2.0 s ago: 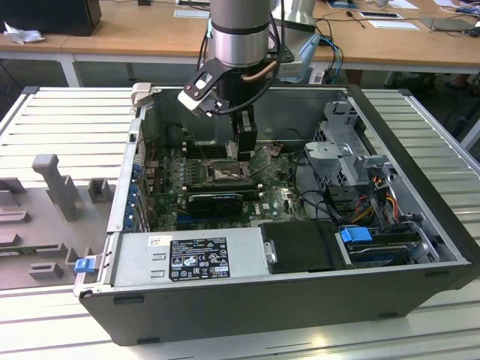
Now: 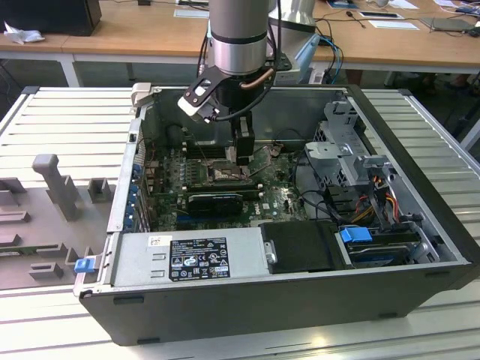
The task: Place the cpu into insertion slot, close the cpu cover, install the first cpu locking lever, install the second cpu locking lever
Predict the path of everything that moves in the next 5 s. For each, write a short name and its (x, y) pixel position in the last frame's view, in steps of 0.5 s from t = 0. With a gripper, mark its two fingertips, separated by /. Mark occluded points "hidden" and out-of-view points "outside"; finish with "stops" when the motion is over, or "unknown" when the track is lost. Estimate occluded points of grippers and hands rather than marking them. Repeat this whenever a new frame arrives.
silver cpu chip: (239, 155) (237, 157) (235, 158) (235, 159) (235, 160) (234, 161) (234, 162) (231, 164) (229, 167) stops
gripper: (242, 165)/(239, 149) (241, 167)/(239, 151) (239, 168)/(237, 152) (239, 169)/(237, 153) (239, 170)/(237, 155) (238, 172)/(236, 156) (237, 170)/(235, 155) (231, 171)/(230, 156) (228, 177)/(227, 162) stops

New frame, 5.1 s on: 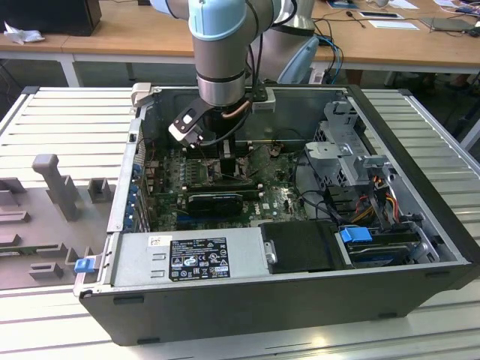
gripper: (228, 179)/(227, 165) (228, 179)/(227, 165) (228, 180)/(226, 163) (228, 179)/(227, 162) (228, 175)/(227, 165) (228, 169)/(228, 169) (228, 168)/(228, 168) (228, 167)/(228, 167) (228, 165)/(228, 165) stops

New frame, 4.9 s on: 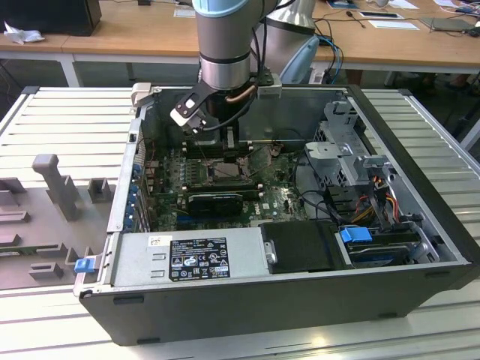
gripper: (231, 163)/(231, 162) (231, 161)/(231, 161) (231, 158)/(231, 158) (231, 157)/(231, 157) (231, 157)/(231, 157) (231, 157)/(231, 157) (231, 156)/(231, 156) (231, 156)/(231, 155) stops

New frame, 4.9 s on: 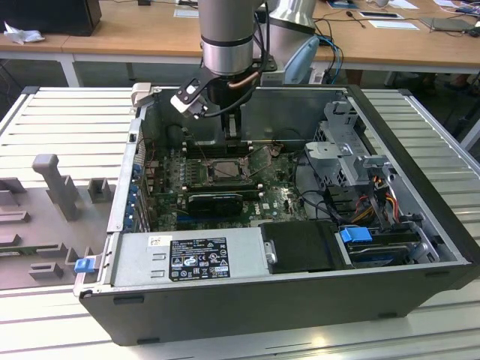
gripper: (232, 153)/(232, 153) (233, 151)/(233, 151) (233, 149)/(233, 149) (236, 148)/(236, 148) (240, 147)/(240, 147) (245, 147)/(245, 147) (246, 147)/(246, 147) stops

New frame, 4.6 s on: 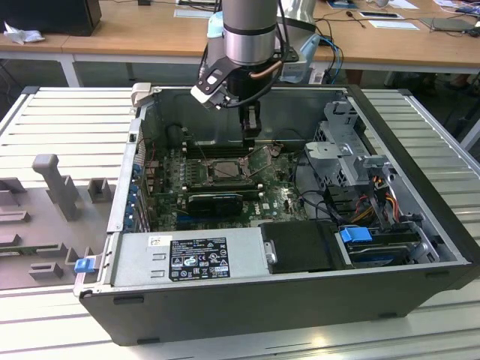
gripper: (249, 147)/(248, 147) (249, 147)/(249, 147) (250, 147)/(250, 147) (250, 147)/(250, 147) (251, 147)/(251, 147) (251, 147)/(251, 147) (251, 147)/(251, 147) (252, 147)/(252, 147) (254, 147)/(254, 147) (258, 147)/(258, 147) (261, 149)/(261, 148)

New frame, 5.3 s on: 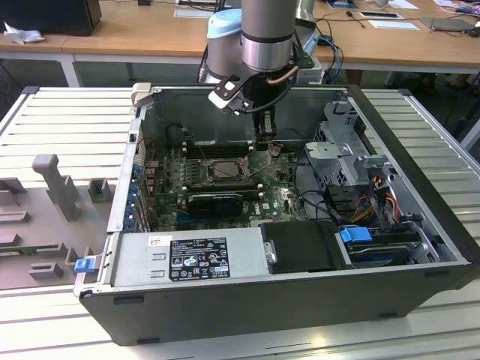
gripper: (263, 151)/(263, 151) (273, 152)/(273, 152) (279, 153)/(279, 153) (280, 156)/(280, 156) (277, 157)/(277, 157) (274, 157)/(274, 157) (273, 157)/(273, 157) (271, 157)/(271, 157) (269, 157)/(269, 157) (268, 156)/(268, 156) (263, 156)/(263, 156)

